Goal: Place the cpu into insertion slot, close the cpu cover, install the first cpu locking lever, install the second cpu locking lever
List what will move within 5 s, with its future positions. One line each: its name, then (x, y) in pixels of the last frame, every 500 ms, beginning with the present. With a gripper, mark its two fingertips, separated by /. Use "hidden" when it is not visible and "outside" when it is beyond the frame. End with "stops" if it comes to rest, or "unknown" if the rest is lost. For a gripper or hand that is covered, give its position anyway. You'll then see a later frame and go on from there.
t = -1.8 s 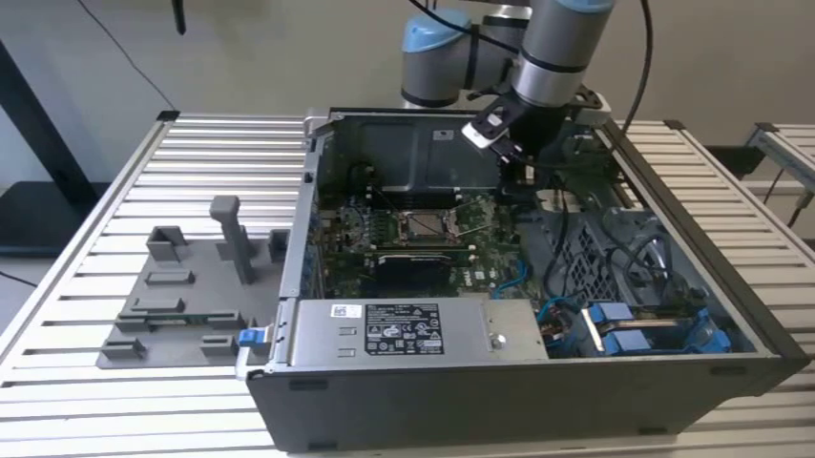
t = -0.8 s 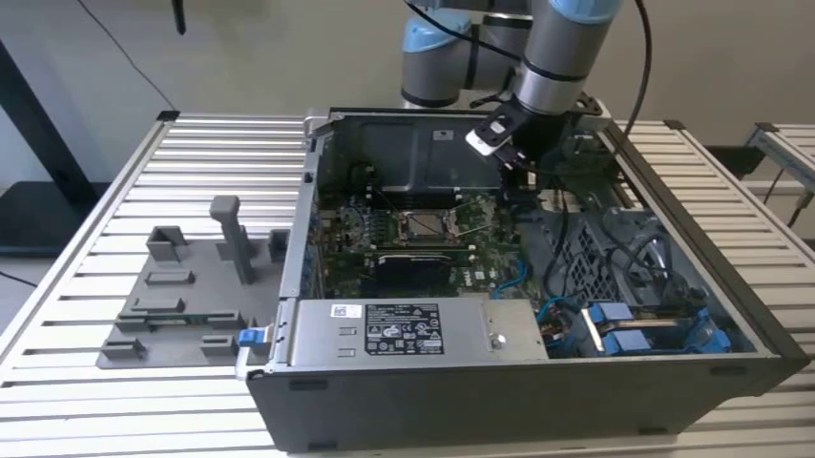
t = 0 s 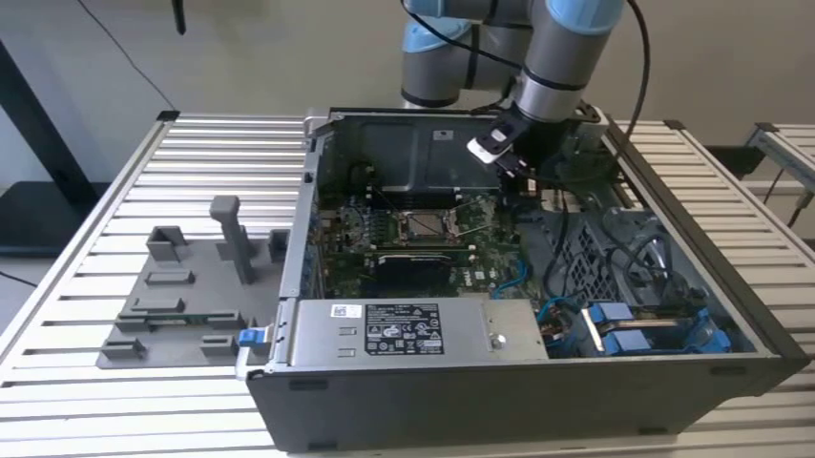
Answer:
first metal cpu locking lever: (479, 221) (479, 221) (479, 221) (479, 221) (478, 220) (478, 219) (477, 218) (475, 216) (469, 214) (461, 212) (453, 211)
gripper: (503, 212)/(503, 212) (502, 215)/(502, 215) (500, 215)/(500, 215) (499, 215)/(499, 215) (498, 214)/(498, 213) (498, 210)/(498, 210) (497, 209)/(497, 209) (494, 207)/(493, 207) (489, 204)/(489, 204) (482, 202)/(482, 202) (475, 201)/(475, 200)

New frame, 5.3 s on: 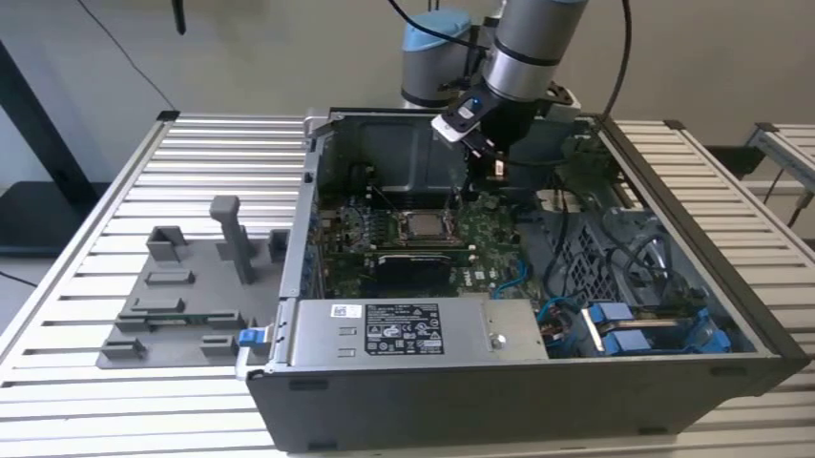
gripper: (469, 200)/(469, 199) (462, 198)/(462, 198) (459, 196)/(459, 195) (456, 191)/(456, 191) (455, 185)/(455, 184) (449, 181)/(449, 181) (447, 181)/(447, 181) (435, 181)/(435, 180) (419, 180)/(419, 180) (405, 179)/(405, 179) (396, 179)/(396, 179)

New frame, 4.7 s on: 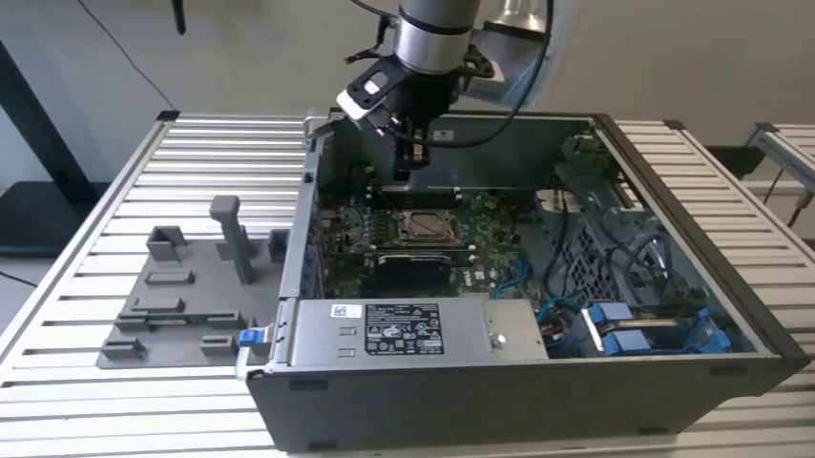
gripper: (401, 179)/(401, 179) (393, 179)/(393, 179) (384, 178)/(383, 178) (374, 177)/(374, 176) (368, 174)/(368, 174) (360, 174)/(360, 174) (358, 177)/(358, 177) stops

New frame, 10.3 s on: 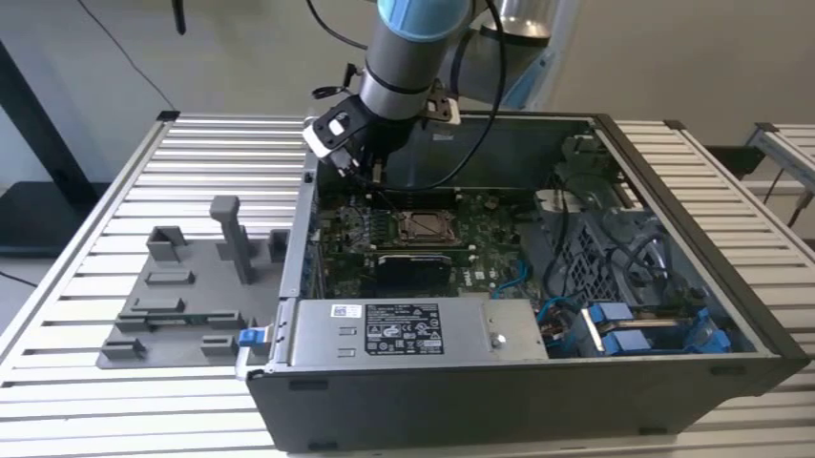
second metal cpu locking lever: (385, 198) (387, 196) (391, 194) (395, 193) (404, 195) (411, 197) stops
gripper: (360, 188)/(360, 188) (363, 187)/(363, 187) (365, 184)/(365, 183) (367, 181)/(367, 181) (370, 182)/(370, 182) stops

